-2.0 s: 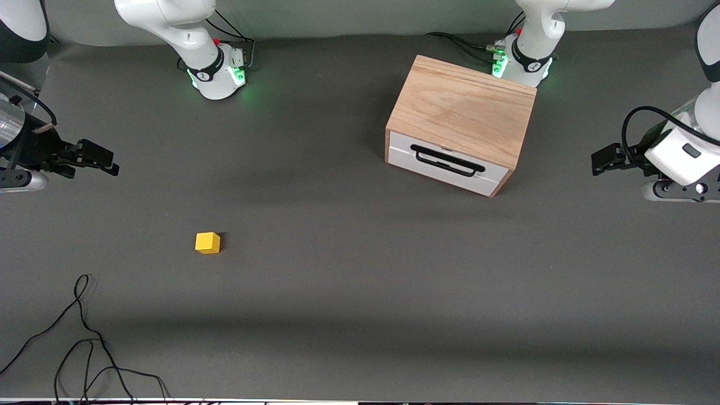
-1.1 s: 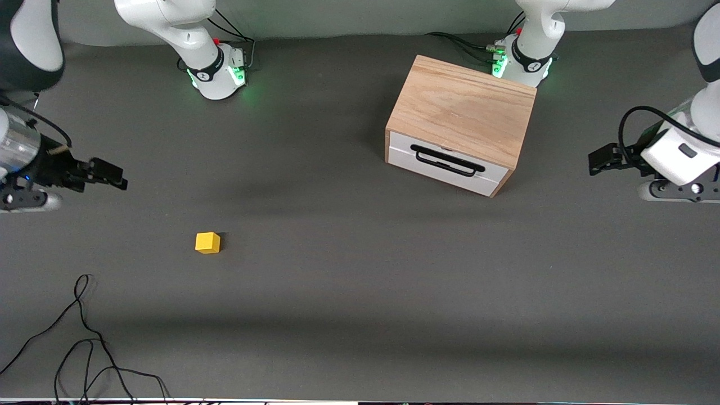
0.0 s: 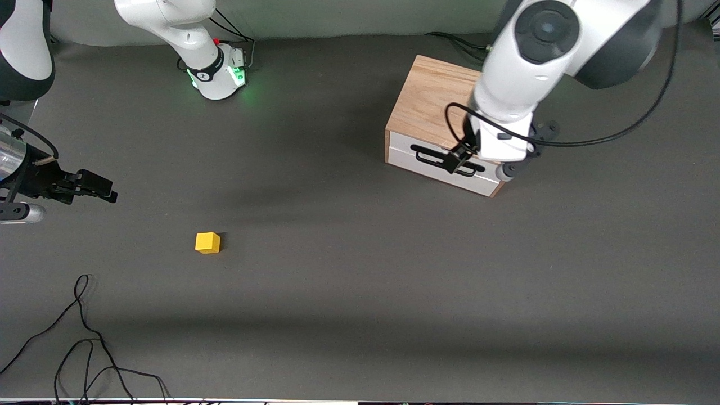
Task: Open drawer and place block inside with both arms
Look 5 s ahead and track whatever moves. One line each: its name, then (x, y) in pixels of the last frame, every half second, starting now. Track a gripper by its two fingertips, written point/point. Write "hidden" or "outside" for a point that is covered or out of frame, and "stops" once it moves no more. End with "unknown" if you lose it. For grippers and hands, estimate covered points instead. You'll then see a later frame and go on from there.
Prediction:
robot's left gripper: (453, 167)/(481, 139) (447, 159)/(467, 125) (454, 152)/(470, 116) (443, 168)/(457, 134) (436, 178)/(448, 145) (434, 186)/(445, 155) (435, 188)/(447, 158) (435, 191)/(446, 161) (435, 193)/(446, 164) (434, 196)/(445, 167) (430, 204)/(441, 175)

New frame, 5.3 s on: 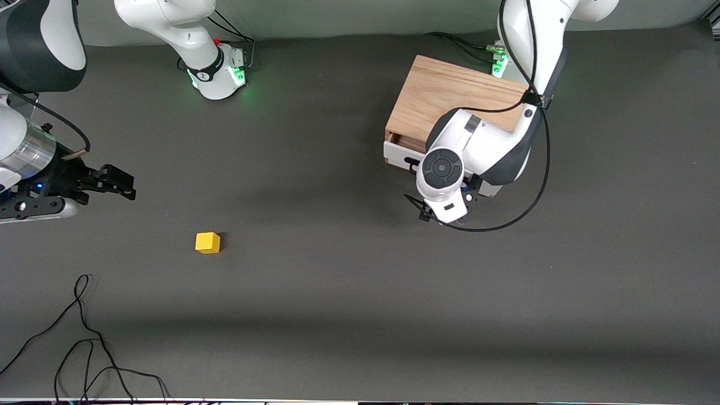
white-fronted wooden drawer: (451, 152) (448, 159) (445, 165) (440, 176) (438, 181) (435, 185) stops
robot's left gripper: (427, 209)/(438, 180) (422, 218)/(433, 189) (417, 225)/(429, 196) (410, 239)/(422, 209) (406, 248)/(417, 218) (403, 254)/(415, 224) (424, 266)/(435, 232) (501, 246)/(520, 209) (576, 207)/(609, 178) (602, 179)/(643, 164) (601, 173)/(646, 170)
robot's right gripper: (89, 200)/(133, 196) (87, 201)/(130, 197) (86, 201)/(129, 197) (86, 201)/(129, 197) (86, 201)/(129, 197) (86, 201)/(129, 197) (86, 201)/(129, 197) (86, 201)/(129, 197) (84, 201)/(128, 197) (99, 221)/(140, 218) (120, 230)/(157, 228)

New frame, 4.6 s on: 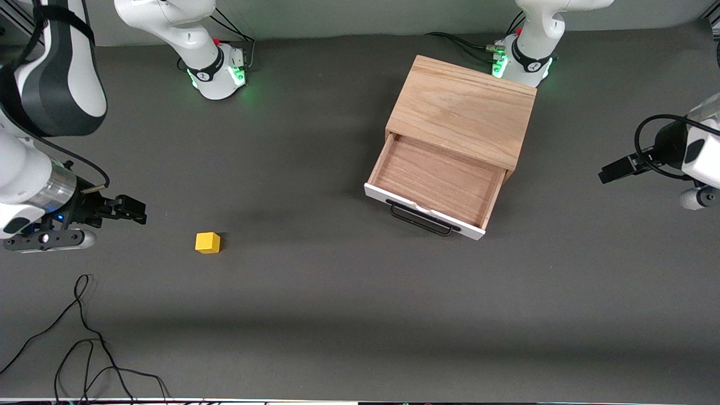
yellow block: (208, 242) (208, 242) (208, 242) (208, 242) (208, 242) (208, 242) (208, 242) (208, 242) (209, 244) (204, 243) (215, 229)
robot's right gripper: (103, 223)/(143, 220) (125, 232)/(162, 230) (153, 244)/(185, 243) (182, 249)/(211, 248) (190, 250)/(219, 249) (192, 249)/(220, 247) (195, 248)/(219, 247) (200, 249)/(216, 248) (204, 251)/(221, 249) (190, 253)/(209, 251) (202, 236)/(224, 236)

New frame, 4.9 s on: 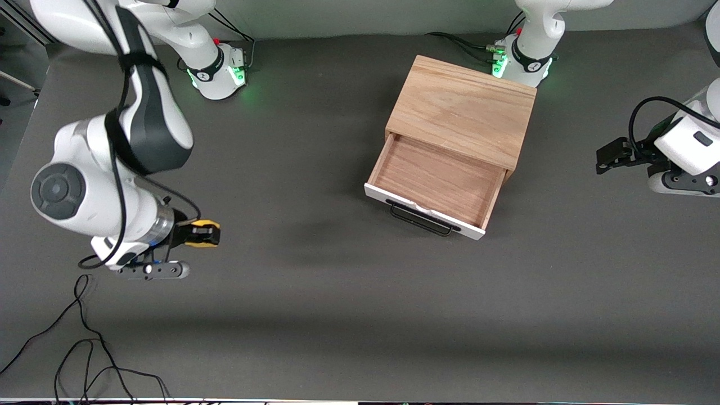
yellow block: (204, 234) (263, 208) (359, 182) (400, 177) (410, 179) stops
robot's right gripper: (194, 241)/(216, 240) (255, 212)/(278, 215) (352, 186)/(374, 190) (388, 181)/(408, 185) (398, 180)/(417, 185) (400, 183)/(418, 188) (399, 179)/(423, 185) (399, 175)/(431, 183) (355, 178)/(392, 186) (216, 212)/(255, 218) (137, 206)/(177, 208)

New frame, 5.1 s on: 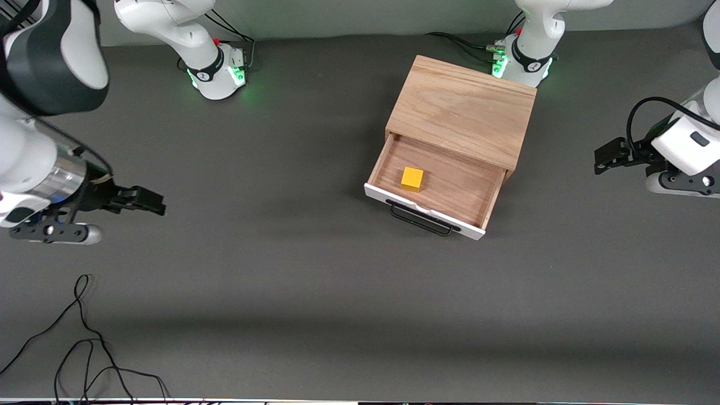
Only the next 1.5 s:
robot's right gripper: (121, 209)/(161, 211) (105, 199)/(143, 200) (97, 196)/(137, 194) (92, 198)/(132, 197)

